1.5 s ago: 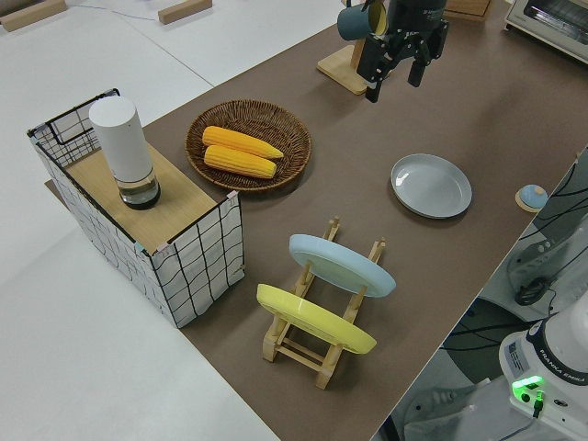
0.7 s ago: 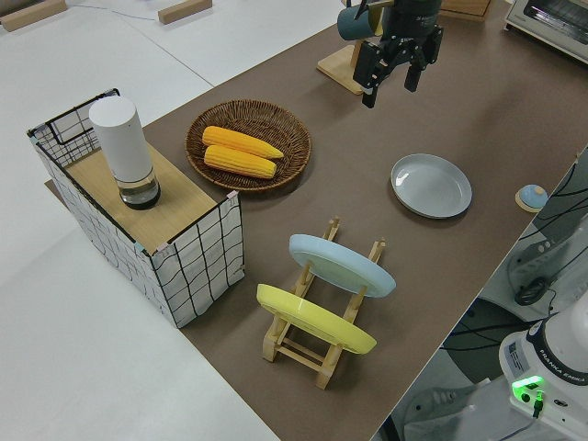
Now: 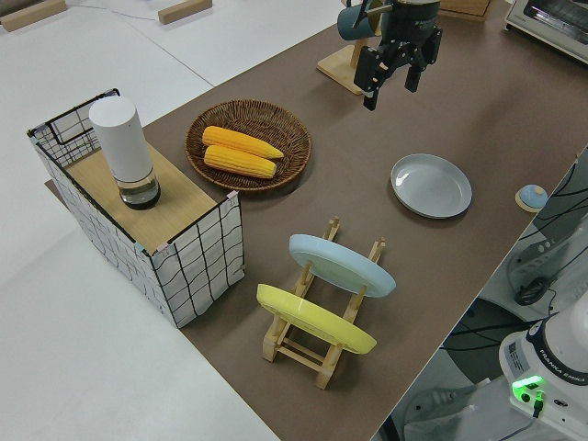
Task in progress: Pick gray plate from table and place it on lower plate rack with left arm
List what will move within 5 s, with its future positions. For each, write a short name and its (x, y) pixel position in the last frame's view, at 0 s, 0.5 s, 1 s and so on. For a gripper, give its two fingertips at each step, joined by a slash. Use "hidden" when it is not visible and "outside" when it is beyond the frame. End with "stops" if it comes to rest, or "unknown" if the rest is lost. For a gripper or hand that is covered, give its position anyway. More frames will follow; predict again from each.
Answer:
gray plate: (431, 186) (431, 186) (431, 186) (431, 186) (431, 185) (432, 184) (433, 183) (434, 181) (434, 179) (436, 174) (440, 159)
black robot gripper: (370, 107)/(412, 89) (375, 134)/(413, 114) (379, 160)/(414, 139) (383, 183)/(416, 164) (388, 200)/(417, 183) (394, 199)/(413, 188) (399, 198)/(409, 192) (403, 197)/(409, 193) (405, 195)/(411, 191) (408, 190)/(414, 185) (414, 172)/(419, 167)

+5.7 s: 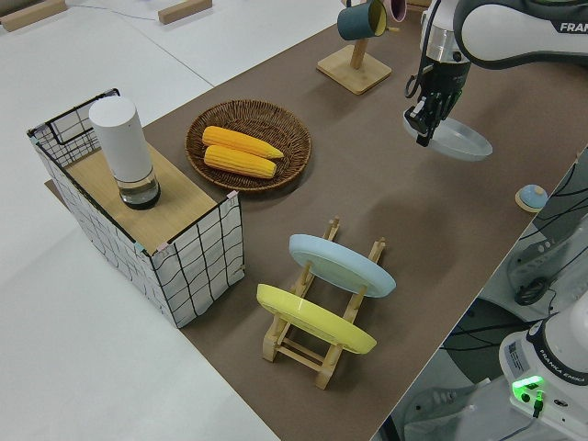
gray plate: (447, 136) (438, 139) (429, 141) (423, 149) (412, 161) (397, 175) (384, 189) (371, 203) (360, 216) (361, 220) (362, 225)
black robot gripper: (422, 144)/(427, 139) (417, 138)/(422, 133) (411, 132)/(417, 128) (414, 129)/(419, 125) (410, 138)/(414, 134) (402, 152)/(405, 148) (389, 168)/(392, 164) (376, 184)/(380, 181) (365, 199)/(369, 195) (364, 202)/(371, 193) (364, 206)/(373, 192)

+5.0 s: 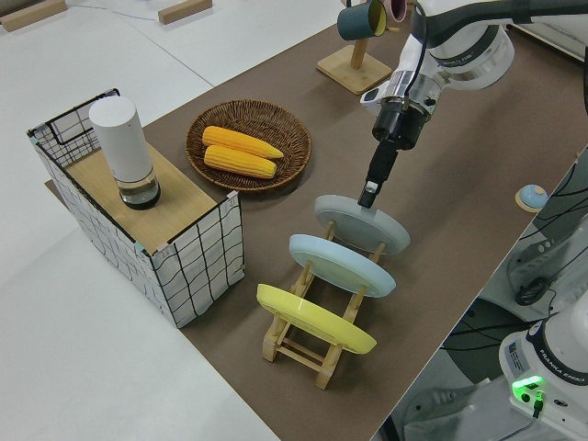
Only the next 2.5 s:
black robot gripper: (364, 206)/(373, 192) (371, 174)/(382, 162) (378, 143)/(391, 132) (385, 111)/(401, 102) (387, 87)/(414, 73) (389, 68)/(424, 51)

